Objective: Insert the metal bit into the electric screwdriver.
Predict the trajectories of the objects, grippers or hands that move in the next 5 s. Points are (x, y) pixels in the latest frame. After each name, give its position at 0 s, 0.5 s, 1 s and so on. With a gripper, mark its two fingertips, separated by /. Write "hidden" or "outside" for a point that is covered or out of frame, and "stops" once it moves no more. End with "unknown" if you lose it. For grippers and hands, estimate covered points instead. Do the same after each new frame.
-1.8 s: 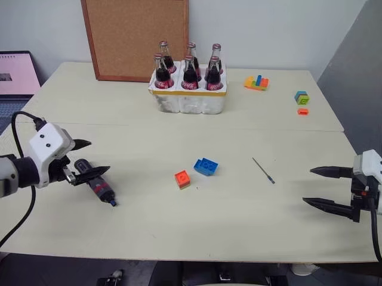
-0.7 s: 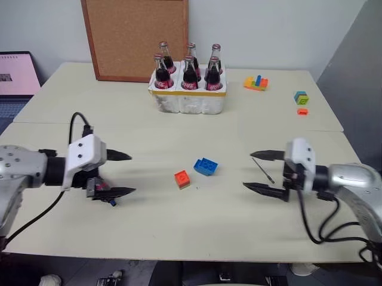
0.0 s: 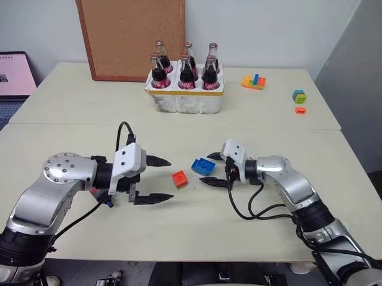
blue toy block: (203, 167) (214, 159) (252, 145) (276, 148) (299, 151) (316, 153) (318, 153) (317, 152) (318, 152) (318, 152) hidden
orange-topped toy block stack: (180, 179) (183, 179) (185, 178) (180, 180) (175, 181) (176, 180) (177, 180) (193, 173) (236, 155) (275, 141) (286, 139)
black electric screwdriver: (92, 184) (96, 181) (99, 180) (93, 184) (88, 188) stops
thin metal bit: hidden hidden (267, 172) (261, 170) (256, 168) stops
left gripper: (172, 164)/(174, 195) (181, 158)/(184, 189) (195, 148)/(200, 179) (186, 145)/(191, 175) (177, 142)/(182, 171) (154, 155)/(159, 184) (142, 165)/(147, 195) (154, 163)/(159, 193) (184, 158)/(188, 190) (211, 151)/(216, 183) (219, 144)/(225, 174)
right gripper: (207, 157)/(199, 179) (215, 152)/(209, 166) (249, 140)/(242, 150) (263, 139)/(252, 155) (277, 138)/(261, 159) (232, 156)/(219, 181) (189, 168)/(178, 191) (198, 162)/(187, 181) (236, 150)/(227, 161) (274, 139)/(264, 144) (288, 131)/(273, 134)

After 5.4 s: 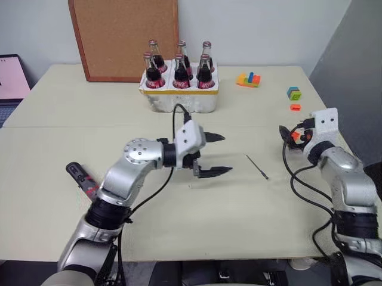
black electric screwdriver: (87, 185) (87, 185) (89, 184) (90, 184) (89, 184) (88, 185) (101, 177) (133, 159) (164, 141) (177, 131) (184, 128)
left gripper: (226, 138)/(233, 168) (152, 148)/(148, 180) (96, 168)/(81, 202) (94, 176)/(77, 206) (95, 180)/(81, 201) (95, 184)/(84, 196) (108, 175)/(100, 183) (138, 149)/(137, 157) (168, 123)/(174, 131) (177, 110)/(187, 117) (183, 107)/(193, 114)
right gripper: (299, 125)/(280, 126) (251, 146)/(237, 172) (216, 164)/(211, 197) (198, 175)/(196, 213) (198, 176)/(195, 214) (199, 177)/(195, 214) (203, 173)/(198, 210) (214, 162)/(208, 198) (225, 151)/(218, 185) (242, 143)/(232, 173) (261, 142)/(248, 163)

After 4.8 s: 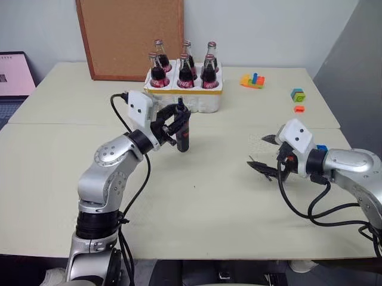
black electric screwdriver: (182, 126) (186, 131) (190, 137) (193, 137) (198, 136) (199, 142) (202, 146) (205, 147) (206, 147) stops
thin metal bit: (260, 168) (261, 168) (261, 169) (258, 163) (255, 155) (250, 122) (244, 99) (245, 82) (243, 93) (244, 107) (251, 123)
left gripper: (180, 105)/(191, 111) (187, 111)/(197, 117) (193, 116)/(202, 123) (196, 116)/(206, 123) (200, 114)/(209, 122) (203, 121)/(212, 130) (206, 126)/(215, 134) (208, 125)/(218, 133) (210, 127)/(220, 135) stops
right gripper: (261, 138)/(247, 162) (261, 149)/(250, 165) (261, 159)/(253, 168) (257, 157)/(253, 162) (254, 148)/(253, 152) (249, 118)/(248, 122) (244, 96)/(243, 99) (244, 78)/(243, 82) (242, 89)/(241, 93) (243, 104)/(242, 107) (251, 119)/(249, 122)

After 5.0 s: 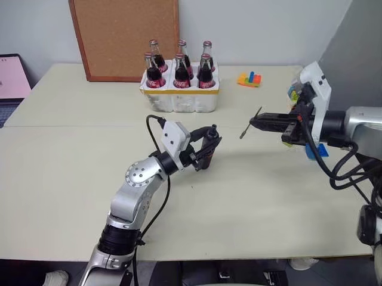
thin metal bit: (251, 123) (273, 167) (249, 175) stops
right gripper: (251, 119)/(249, 122) (268, 167)/(266, 171) (257, 164)/(257, 174) (251, 157)/(255, 174) (248, 166)/(257, 180) (243, 166)/(251, 175) (234, 164)/(249, 177) (245, 160)/(251, 178) (240, 135)/(236, 150) (244, 126)/(241, 141) (242, 142)/(246, 161)

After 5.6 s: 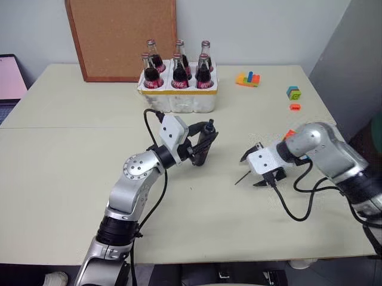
black electric screwdriver: (204, 144) (204, 144) (204, 142) (206, 141) (208, 139) (210, 149) stops
thin metal bit: (247, 175) (245, 175) (247, 154) (251, 130) (254, 105) (234, 85) (219, 93) (214, 95) (214, 99) (215, 104) (211, 105)
right gripper: (240, 161)/(252, 185) (242, 165)/(251, 180) (248, 151)/(250, 156) (250, 129)/(251, 133) (253, 108)/(251, 111) (232, 89)/(230, 92) (217, 96)/(215, 99) (212, 100)/(210, 103) (213, 103)/(211, 106) (214, 106)/(212, 109) (210, 107)/(209, 110)

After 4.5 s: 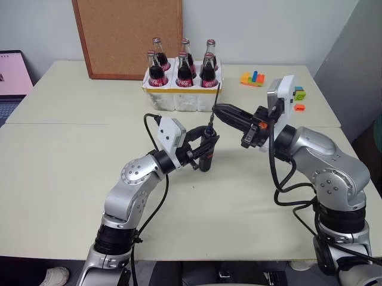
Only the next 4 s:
black electric screwdriver: (208, 148) (207, 148) (207, 148) (207, 148) (205, 145) (198, 137) (192, 129) (183, 134) (186, 147)
thin metal bit: (215, 104) (211, 105) (212, 107) (213, 108) (212, 108) (211, 102) (211, 95) (217, 127) (224, 155)
left gripper: (209, 127)/(220, 135) (209, 127)/(220, 136) (209, 128)/(219, 137) (209, 128)/(219, 137) (208, 125)/(217, 135) (203, 118)/(212, 129) (198, 111)/(207, 123) (193, 125)/(196, 138) (196, 145)/(195, 157)
right gripper: (214, 106)/(212, 109) (210, 107)/(209, 110) (211, 108)/(209, 112) (211, 110)/(210, 113) (216, 110)/(213, 115) (229, 107)/(222, 119) (242, 104)/(230, 122) (255, 125)/(244, 153) (255, 144)/(248, 176)

